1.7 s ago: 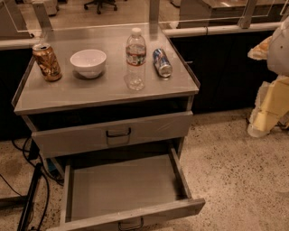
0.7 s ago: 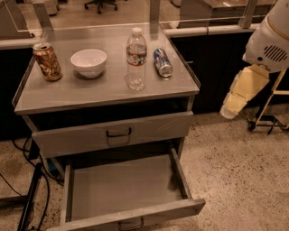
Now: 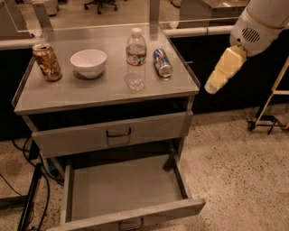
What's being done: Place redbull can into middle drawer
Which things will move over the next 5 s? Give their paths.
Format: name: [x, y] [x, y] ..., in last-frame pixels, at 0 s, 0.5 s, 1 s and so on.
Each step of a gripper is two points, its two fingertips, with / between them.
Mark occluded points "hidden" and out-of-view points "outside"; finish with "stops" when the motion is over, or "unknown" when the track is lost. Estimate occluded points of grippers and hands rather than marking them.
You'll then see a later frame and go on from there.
robot gripper with yellow fingers: [210, 91]/[217, 83] [207, 89]/[217, 82] [196, 81]/[214, 74] [188, 68]/[221, 64] [184, 63]/[224, 61] [174, 58]/[216, 58] [165, 53]/[210, 51] [158, 49]/[205, 46] [154, 48]/[201, 44] [152, 50]/[199, 45] [150, 51]/[196, 45]

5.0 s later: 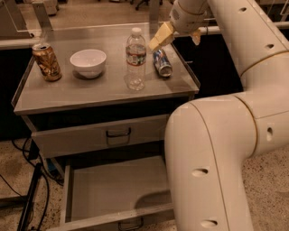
robot gripper with yellow fingers: [150, 51]/[196, 45] [147, 52]/[194, 45] [145, 53]/[192, 46] [146, 56]/[191, 49] [147, 60]/[191, 53] [148, 61]/[192, 53] [149, 62]/[192, 53] [149, 63]/[192, 54] [148, 65]/[191, 56] [148, 68]/[188, 60] [149, 72]/[186, 64]

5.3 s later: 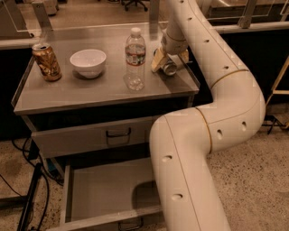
blue and silver Red Bull can: [165, 62] [172, 58] [174, 56] [175, 56] [175, 56] [176, 56] [176, 56] [177, 47] [177, 38] [177, 35] [176, 31]
robot gripper with yellow fingers: [154, 71]/[185, 64] [165, 69]/[182, 63] [169, 68]/[182, 63] [170, 68]/[183, 63] [171, 68]/[183, 63] [171, 68]/[183, 63] [171, 68]/[184, 63] [171, 59]/[185, 53] [172, 49]/[186, 42] [171, 46]/[185, 39] [171, 43]/[185, 36]

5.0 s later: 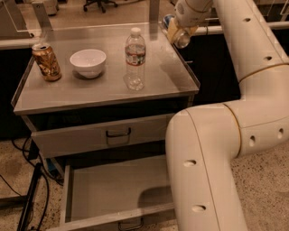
blue and silver Red Bull can: [176, 31] [177, 26] [177, 20] [186, 14] [191, 13] [195, 13] [204, 14] [202, 25] [198, 29] [192, 36] [188, 57]
robot gripper with yellow fingers: [171, 43]/[185, 36] [171, 38]/[186, 31] [171, 33]/[186, 25] [180, 29]/[196, 21] [185, 27]/[201, 19] [188, 27]/[205, 19] [197, 28]/[214, 19] [196, 38]/[212, 29] [192, 42]/[207, 32] [188, 50]/[201, 38] [185, 71]/[197, 58]

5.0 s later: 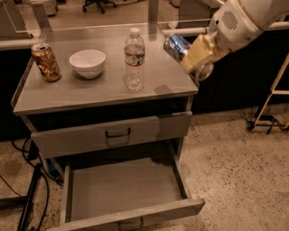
blue and silver Red Bull can: [188, 57] [183, 72] [175, 84] [167, 110] [158, 125] [148, 143] [144, 153] [139, 163] [135, 175] [131, 185] [128, 194]
robot gripper with yellow fingers: [185, 71]/[197, 58] [179, 86]/[191, 73] [172, 98]/[183, 85] [163, 125]/[175, 111] [154, 139]/[165, 127] [144, 156]/[155, 146] [140, 164]/[151, 154] [135, 174]/[146, 165] [131, 185]/[142, 177] [127, 194]/[138, 186] [123, 202]/[135, 196]

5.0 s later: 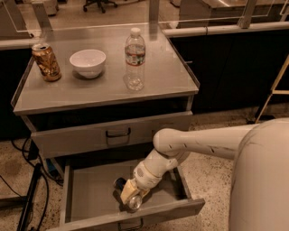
blue and silver Red Bull can: [128, 194] [129, 193] [131, 193] [132, 191] [134, 189] [135, 187] [136, 186] [135, 185] [131, 184] [130, 185] [130, 187]
robot gripper with yellow fingers: [123, 202]/[135, 196] [124, 201]/[136, 195] [125, 200]/[138, 194] [126, 197]/[139, 192] [127, 195]/[141, 190] [128, 193]/[142, 189] [129, 192]/[143, 189] [127, 191]/[141, 188] [124, 190]/[138, 188] [123, 191]/[137, 189] [123, 193]/[137, 191]

